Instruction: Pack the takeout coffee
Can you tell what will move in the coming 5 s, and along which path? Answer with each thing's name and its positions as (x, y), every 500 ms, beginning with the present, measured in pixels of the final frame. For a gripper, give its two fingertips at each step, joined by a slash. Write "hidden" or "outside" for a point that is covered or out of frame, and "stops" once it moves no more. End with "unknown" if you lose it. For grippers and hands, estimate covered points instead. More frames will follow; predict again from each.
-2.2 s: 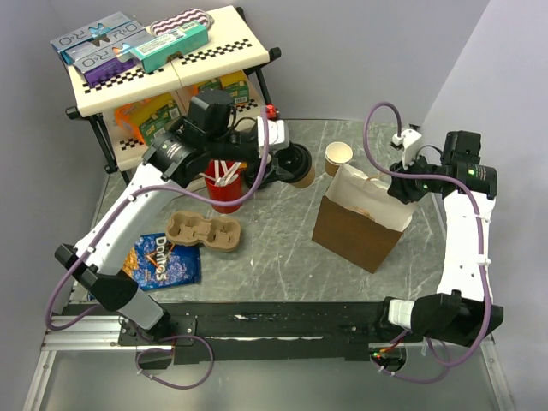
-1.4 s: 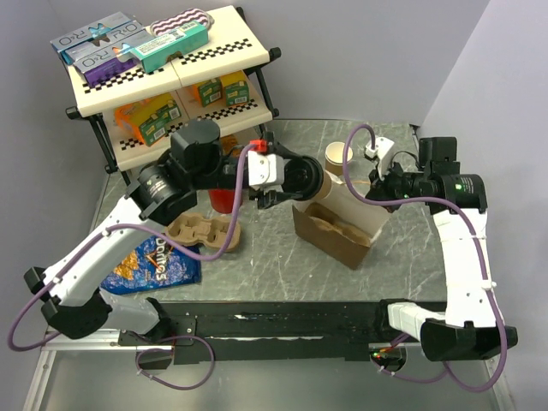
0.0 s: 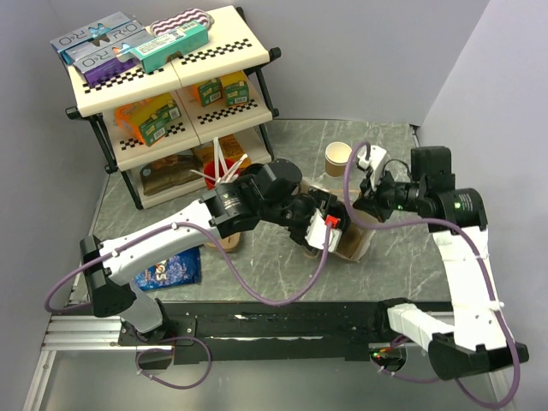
brown paper bag: (334, 224) (335, 229) (329, 230) (325, 233) (325, 233) (324, 231) (323, 232) (320, 232) (321, 232) (324, 236) (325, 238)
robot's left gripper: (338, 207)/(328, 235) (332, 214)/(320, 239) (326, 216)/(315, 239) (322, 222)/(311, 244) (329, 222)/(318, 244) (326, 221)/(315, 241) (325, 217)/(315, 239) (323, 216)/(314, 239) (323, 215)/(314, 237) (321, 218)/(309, 238) (322, 225)/(309, 244)
robot's right gripper: (354, 204)/(354, 204) (355, 206)/(355, 206) (348, 209)/(348, 209) (342, 216)/(342, 216) (339, 219)/(339, 219) (339, 224)/(339, 224) (336, 227)/(336, 227) (337, 229)/(337, 229) (339, 228)/(339, 228) (340, 234)/(340, 234) (343, 236)/(343, 236)

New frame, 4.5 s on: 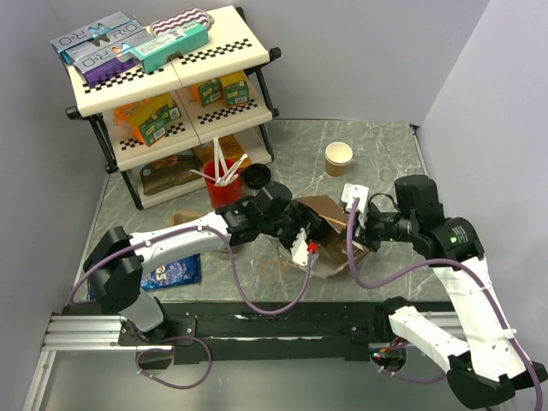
brown paper bag: (324, 235) (325, 238) (326, 240) (326, 239) (327, 239) (332, 237) (334, 237) (335, 235) (334, 234) (330, 235) (327, 234)
robot's left gripper: (321, 217)/(310, 237) (322, 223)/(309, 242) (326, 227)/(312, 245) (330, 220)/(318, 238) (329, 221)/(317, 240) (333, 216)/(322, 235) (334, 215)/(323, 234) (333, 212)/(324, 232) (334, 210)/(326, 230) (324, 213)/(315, 234) (323, 212)/(313, 241)
robot's right gripper: (340, 234)/(340, 234) (343, 236)/(343, 236) (340, 235)/(340, 235) (339, 233)/(339, 233) (338, 231)/(338, 231) (339, 230)/(339, 230) (339, 229)/(339, 229) (340, 226)/(340, 226) (342, 225)/(342, 225) stops

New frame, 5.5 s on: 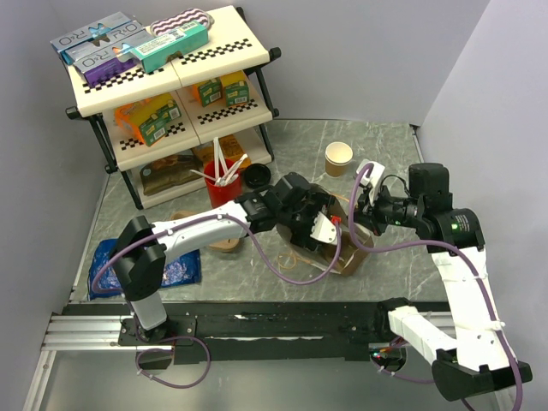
brown paper bag: (327, 231) (326, 230) (325, 229) (325, 227) (326, 225) (327, 223) (327, 223) (327, 223) (328, 223) (329, 220) (330, 217)
robot's left gripper: (328, 208)/(319, 239) (330, 210)/(320, 241) (338, 199)/(331, 233) (340, 168)/(343, 206) (315, 137)/(327, 175) (267, 124)/(287, 156) (282, 149)/(299, 176) (280, 158)/(296, 180) (247, 138)/(268, 156) (241, 135)/(263, 151) (240, 135)/(263, 151)
robot's right gripper: (348, 216)/(348, 216) (349, 212)/(349, 212) (350, 202)/(350, 202) (349, 196)/(356, 189) (342, 191)/(363, 169) (341, 185)/(358, 165) (340, 185)/(341, 183) (319, 196)/(319, 196) (311, 202)/(311, 202) (310, 200)/(310, 200) (312, 194)/(312, 194)

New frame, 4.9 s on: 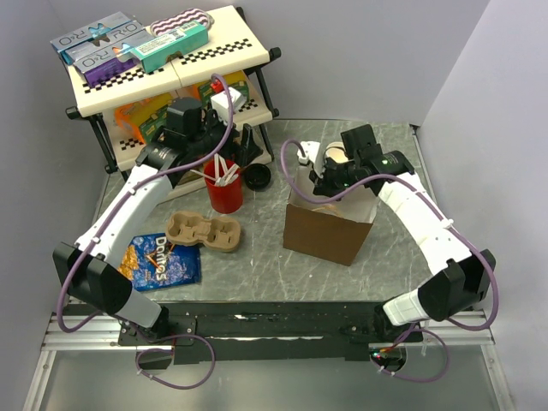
robot's right gripper: (314, 193)/(314, 193) (309, 201)/(309, 201) (306, 202)/(306, 202) (312, 206)/(312, 206) (306, 212)/(306, 212) (303, 209)/(303, 209) (302, 203)/(302, 203) (304, 207)/(304, 207) (305, 205)/(305, 205) (305, 209)/(305, 209) (308, 203)/(308, 202)

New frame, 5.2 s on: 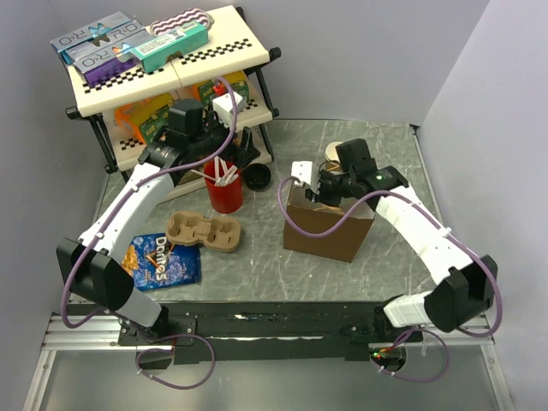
white wrapped straw: (208, 177) (208, 177) (208, 177) (209, 178) (210, 179) (211, 177) (214, 166) (216, 155) (218, 151) (218, 159) (215, 172)
robot's left gripper: (238, 136)/(260, 153) (215, 153)/(236, 169) (183, 163)/(203, 175) (196, 167)/(207, 174) (201, 175)/(201, 175) (203, 176)/(203, 176) (203, 149)/(203, 149) (201, 146)/(202, 147) (200, 146)/(201, 146) (204, 154)/(204, 154) (201, 167)/(201, 168)
robot's right gripper: (310, 200)/(310, 195) (321, 186)/(324, 175) (327, 184)/(334, 168) (330, 194)/(336, 179) (330, 204)/(332, 197) (334, 204)/(335, 201) (336, 203)/(336, 200) (336, 203)/(337, 200) (335, 203)/(336, 201) (334, 186)/(335, 182) (342, 174)/(348, 164)

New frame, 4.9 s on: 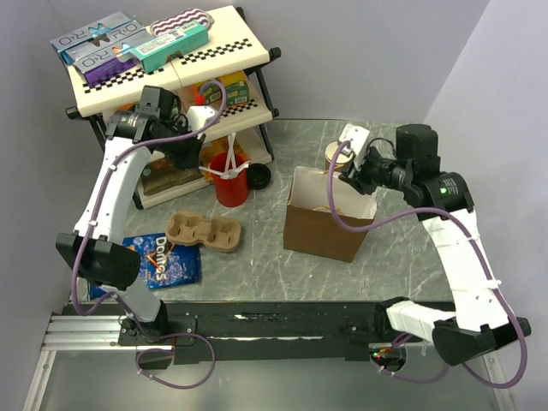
brown paper bag: (329, 215) (329, 215) (329, 216) (323, 218) (316, 225) (314, 232) (310, 239) (307, 239) (306, 233) (304, 228) (305, 228)
robot's left gripper: (198, 166)/(199, 167) (210, 154)/(225, 168) (235, 141)/(248, 172) (289, 174)/(289, 208) (315, 204)/(311, 227) (314, 233)/(312, 239) (313, 234)/(313, 235) (300, 241)/(300, 241) (304, 241)/(304, 241) (306, 227)/(306, 227) (309, 231)/(309, 231)
robot's right gripper: (339, 177)/(344, 168) (348, 178)/(358, 159) (347, 192)/(354, 179) (343, 188)/(343, 188) (339, 202)/(339, 202) (338, 209)/(338, 209) (334, 215)/(334, 215) (329, 212)/(329, 212) (327, 207)/(327, 207) stops

